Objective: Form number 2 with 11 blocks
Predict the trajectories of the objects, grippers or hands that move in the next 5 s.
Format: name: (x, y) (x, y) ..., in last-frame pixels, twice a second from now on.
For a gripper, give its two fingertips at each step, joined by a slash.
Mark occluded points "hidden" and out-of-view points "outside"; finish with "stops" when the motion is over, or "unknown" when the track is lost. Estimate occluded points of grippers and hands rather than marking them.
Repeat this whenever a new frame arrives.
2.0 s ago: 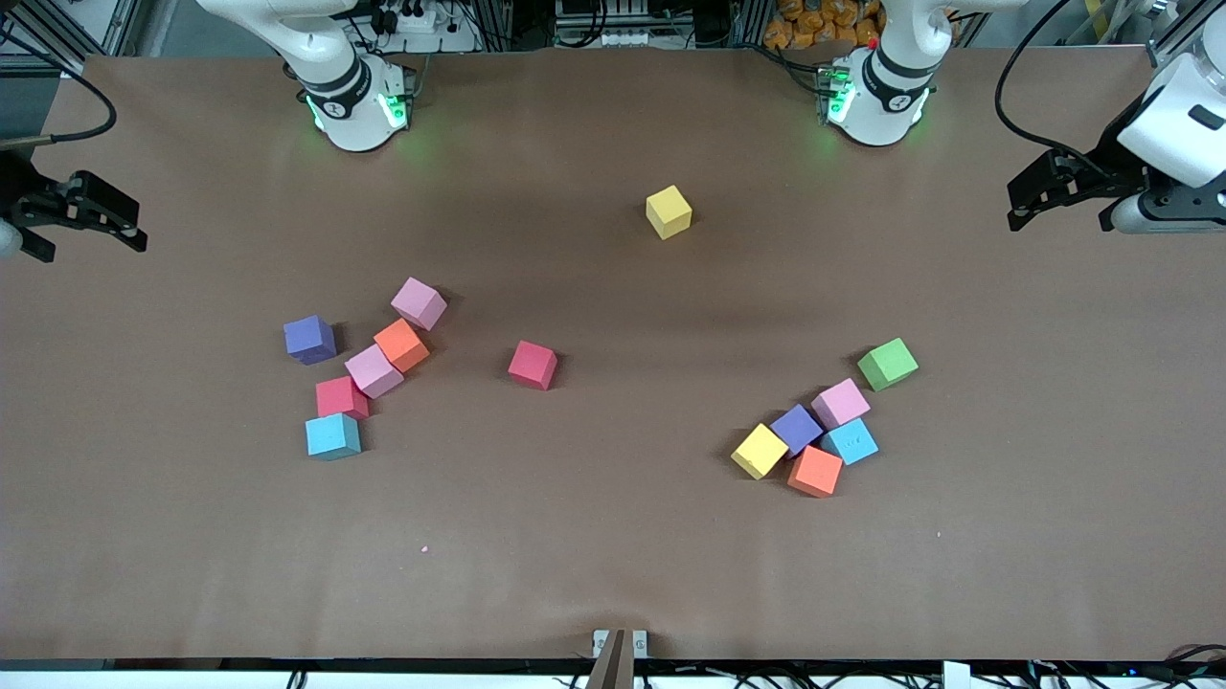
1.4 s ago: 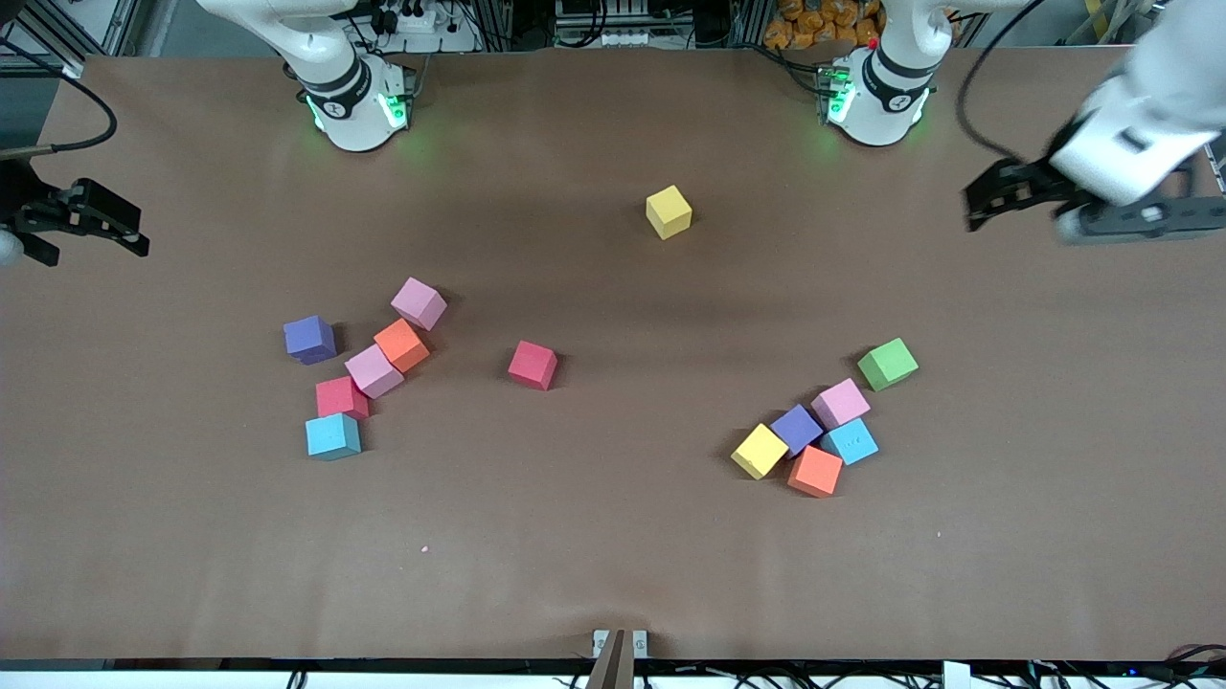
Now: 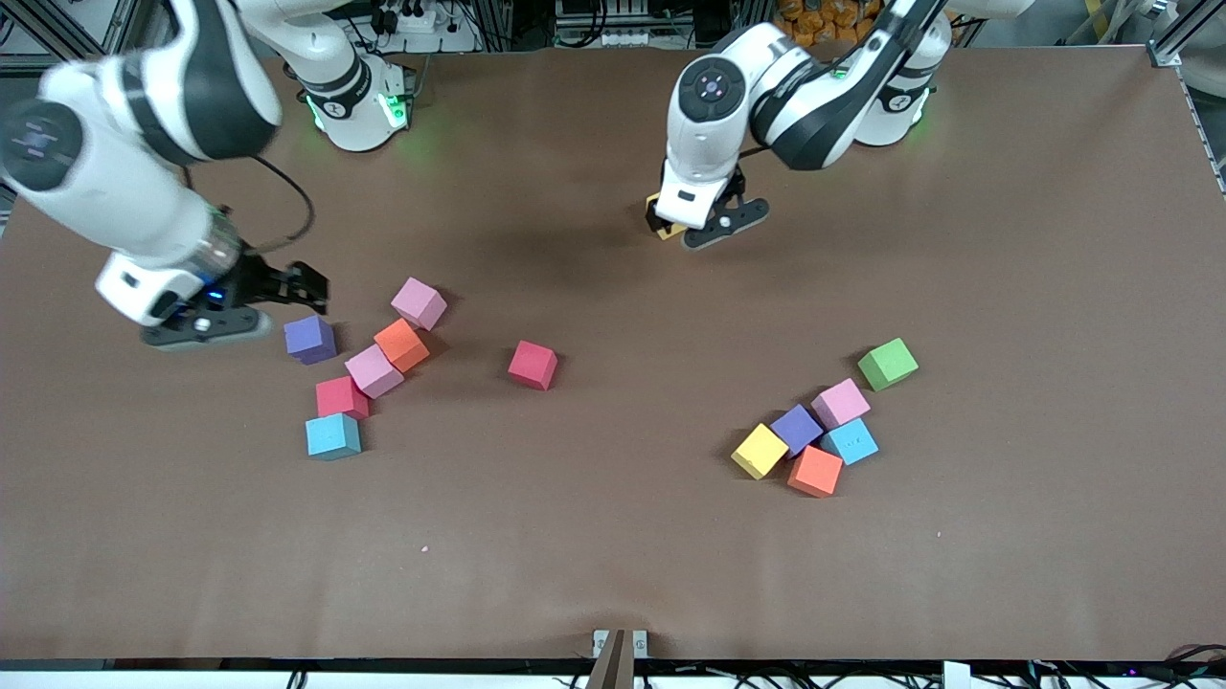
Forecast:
yellow block: (669, 211) (669, 211) (669, 211) (669, 211) (666, 211) (659, 213) (644, 215) (631, 216) (627, 216) hidden (626, 216)
red block: (533, 364) (533, 364) (533, 364) (533, 364) (533, 365) (535, 366) (533, 370) (513, 378) (479, 389) (448, 392) hidden
robot's left gripper: (668, 229)/(717, 207) (655, 223)/(700, 203) (649, 214)/(692, 195) (647, 215)/(689, 196) (646, 219)/(686, 199) (642, 208)/(667, 198) (625, 210)/(653, 208) (613, 208)/(641, 207) (611, 213)/(639, 213) (601, 216)/(647, 214) (640, 273)/(690, 261)
robot's right gripper: (254, 319)/(319, 308) (366, 338)/(424, 339) (441, 356)/(493, 362) (474, 368)/(522, 382) (500, 364)/(547, 378) (507, 368)/(554, 380) (506, 377)/(540, 385) (501, 388)/(528, 395) (470, 400)/(497, 405) (422, 412)/(452, 406) (429, 402)/(455, 385)

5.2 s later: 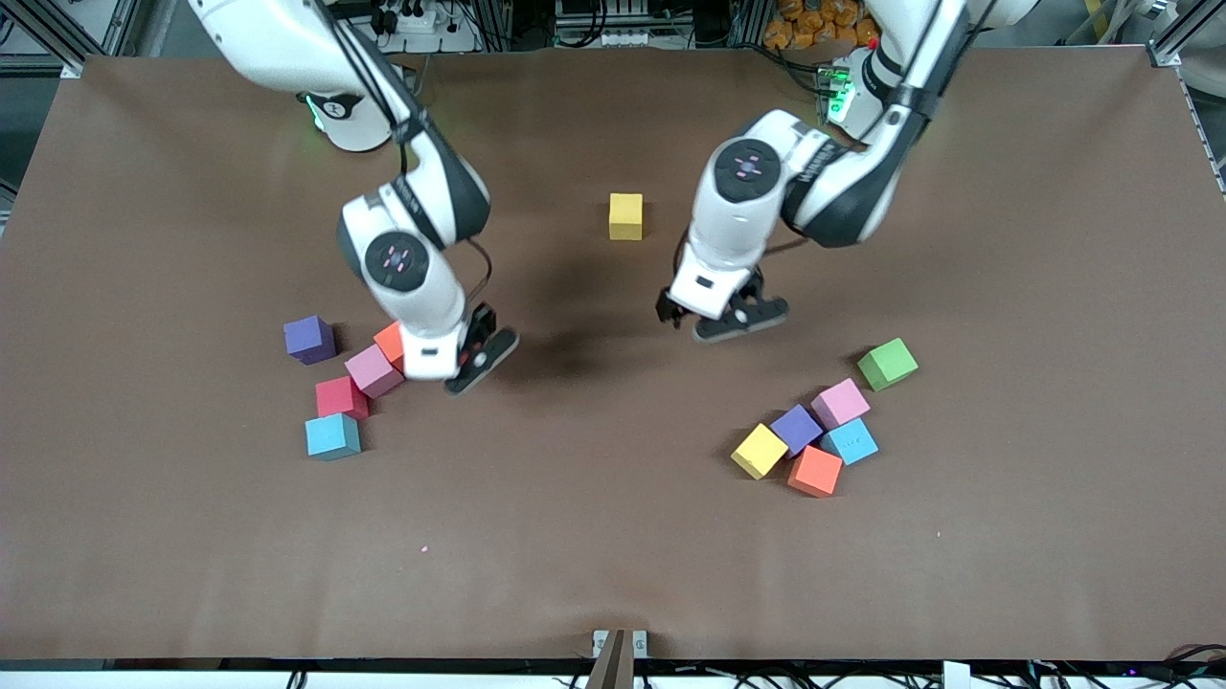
red block: hidden (502, 294) (537, 268) (565, 243) (575, 229) (580, 222) stops
yellow block: (759, 452) (759, 452) (759, 452) (759, 452) (759, 452) (759, 452) (759, 452) hidden hidden (756, 290) (742, 262)
robot's left gripper: (675, 322)/(727, 307) (737, 377)/(797, 383) (736, 413)/(786, 443) (743, 425)/(785, 464) (740, 426)/(780, 463) (738, 429)/(777, 465) (739, 442)/(764, 464) (739, 417)/(764, 438) (759, 336)/(783, 356) (745, 278)/(766, 299) (738, 253)/(755, 275)
robot's right gripper: (457, 370)/(479, 350) (511, 313)/(522, 288) (559, 277)/(561, 251) (583, 259)/(584, 235) (590, 246)/(589, 223) (597, 236)/(595, 213) (599, 239)/(596, 216) (602, 238)/(598, 216) stops

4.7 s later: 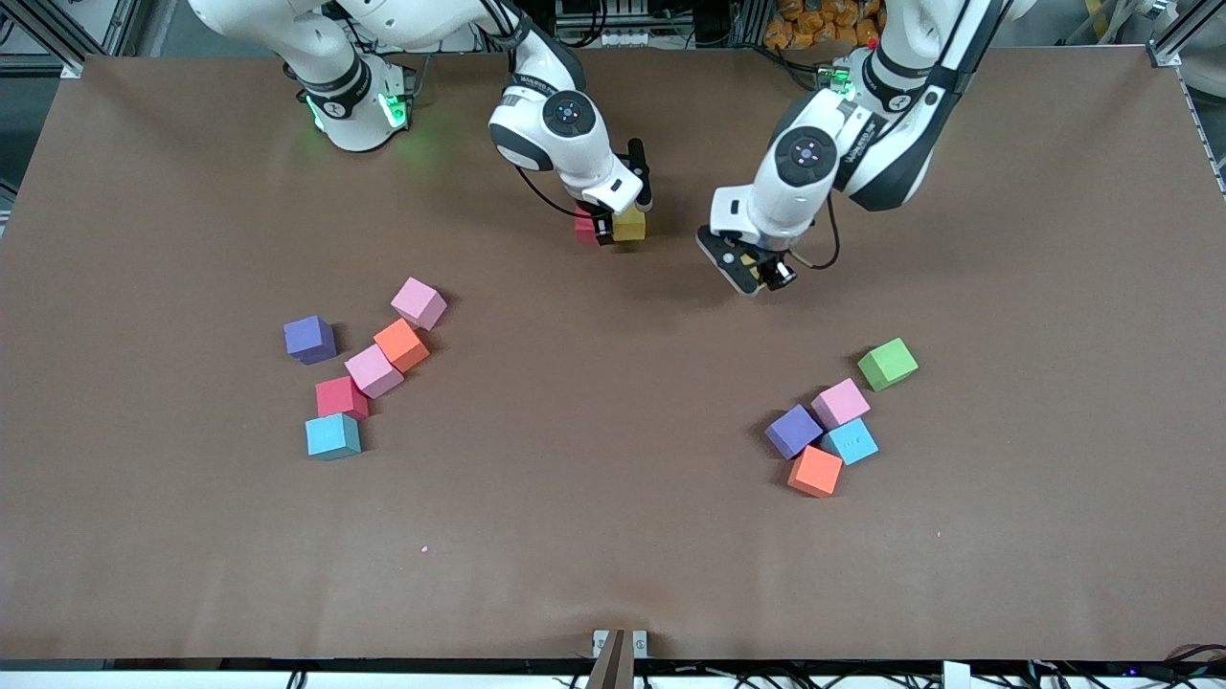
yellow block: (749, 266) (735, 258) (719, 252) (710, 245) (703, 241) (695, 236) (687, 232) (677, 225) (666, 220) (660, 220) (652, 220)
robot's left gripper: (740, 261)/(759, 282) (729, 245)/(746, 267) (709, 240)/(725, 260) (700, 231)/(715, 253) (696, 226)/(706, 248) (687, 226)/(694, 248) (680, 222)/(686, 244) (673, 213)/(677, 235) (661, 207)/(664, 229) (654, 207)/(656, 229) (646, 209)/(649, 232)
robot's right gripper: (607, 239)/(603, 211) (609, 245)/(603, 204) (585, 248)/(581, 204) (535, 230)/(537, 181) (419, 269)/(441, 218) (311, 336)/(352, 291) (252, 350)/(296, 317) (281, 329)/(324, 306) (273, 332)/(320, 311) (282, 340)/(329, 320) (284, 343)/(331, 323)

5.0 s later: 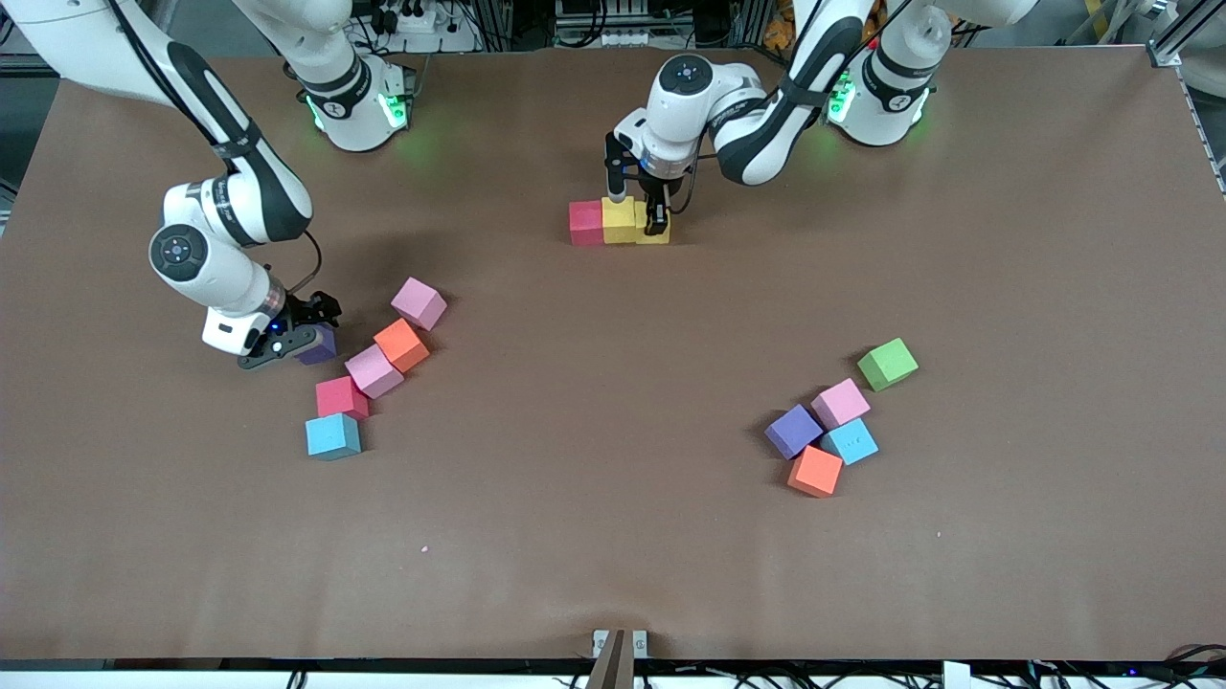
purple block: (310, 339) (311, 339) (310, 341) (309, 338) (363, 323) (473, 295) hidden hidden hidden hidden hidden
robot's left gripper: (646, 209)/(649, 232) (645, 199)/(649, 238) (652, 179)/(667, 220) (768, 254)/(816, 290) (853, 366)/(910, 395) (883, 403)/(938, 428) (846, 400)/(899, 429) (768, 412)/(812, 451) (743, 413)/(782, 454) (739, 419)/(775, 460) (756, 425)/(790, 468)
robot's right gripper: (285, 344)/(331, 324) (290, 349)/(335, 330) (298, 350)/(327, 338) (274, 345)/(304, 333) (346, 328)/(376, 315) (491, 284)/(522, 274) (588, 262)/(618, 256) (623, 267)/(652, 261) (635, 259)/(663, 254) stops

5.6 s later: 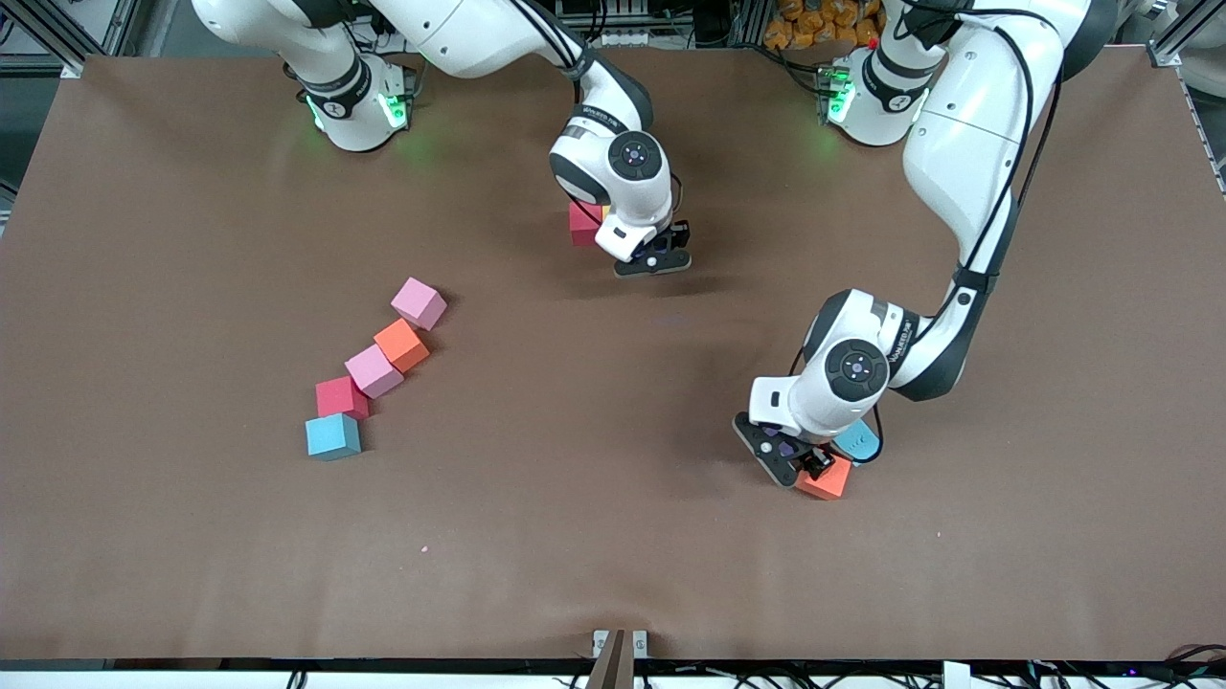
purple block: (795, 434) (803, 434) (799, 431) (799, 429) (799, 427) (794, 424) (766, 408) (716, 372) (671, 325) (670, 304) (670, 299)
robot's left gripper: (765, 424)/(799, 466) (775, 422)/(807, 461) (771, 415)/(800, 452) (775, 416)/(800, 447) (782, 415)/(801, 440) (782, 415)/(801, 438) (750, 397)/(771, 418) (684, 353)/(711, 366) (643, 303)/(671, 304) stops
robot's right gripper: (638, 257)/(665, 253) (637, 257)/(665, 253) (635, 257)/(663, 253) (632, 257)/(665, 252) (628, 257)/(674, 250) (591, 248)/(643, 244) (470, 293)/(524, 282) (390, 305)/(442, 293) (372, 285)/(422, 296) (383, 274)/(422, 297) (398, 279)/(434, 303)

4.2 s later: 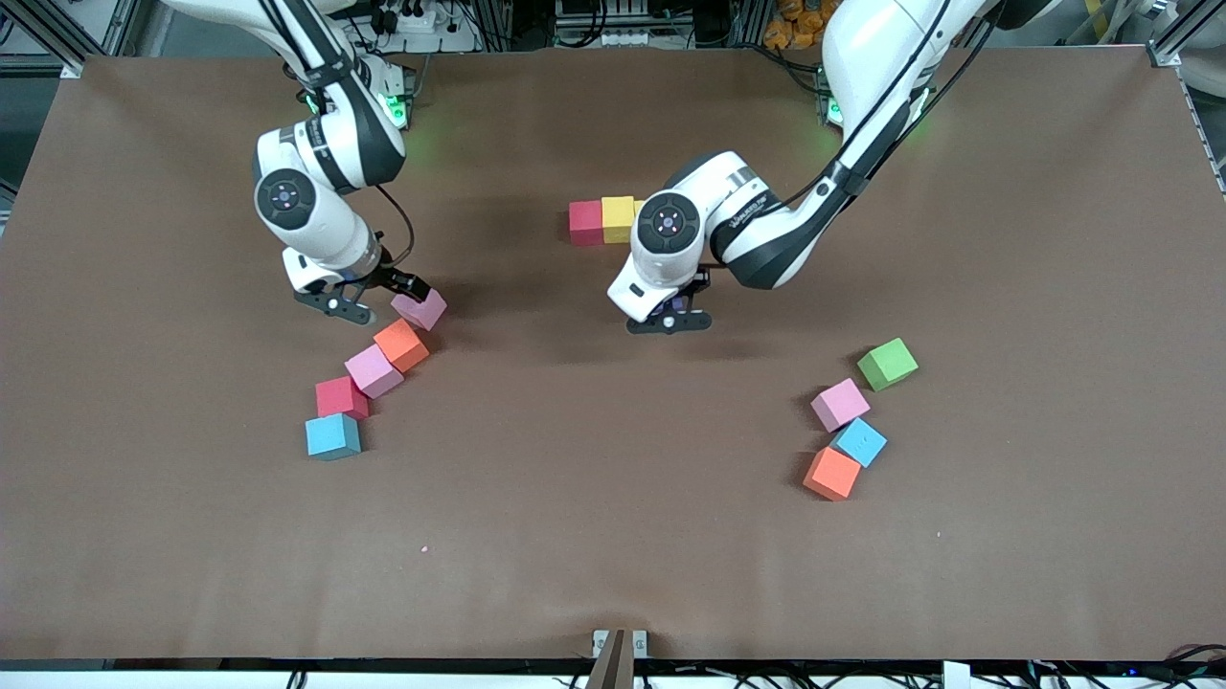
purple block: (670, 308) (670, 300) (670, 298) (667, 293) (663, 287) (661, 286) (661, 285) (655, 281) (655, 281) hidden hidden
pink block: (418, 302) (418, 302) (418, 302) (418, 302) (418, 303) (419, 304) (422, 306) (423, 304) (424, 302) (446, 298) (480, 287)
robot's left gripper: (648, 294)/(676, 292) (639, 296)/(666, 291) (642, 301)/(669, 296) (639, 294)/(666, 290) (643, 287)/(669, 284) (642, 286)/(668, 283) (641, 284)/(668, 280) (639, 279)/(665, 276) (638, 278)/(670, 275) (635, 284)/(683, 280) (623, 300)/(675, 294)
robot's right gripper: (373, 281)/(418, 298) (390, 274)/(427, 299) (402, 282)/(438, 306) (411, 286)/(443, 307) (408, 289)/(440, 311) (409, 293)/(439, 313) (412, 296)/(436, 312) (414, 295)/(437, 310) (411, 292)/(436, 306) (422, 294)/(448, 305) (458, 283)/(490, 280)

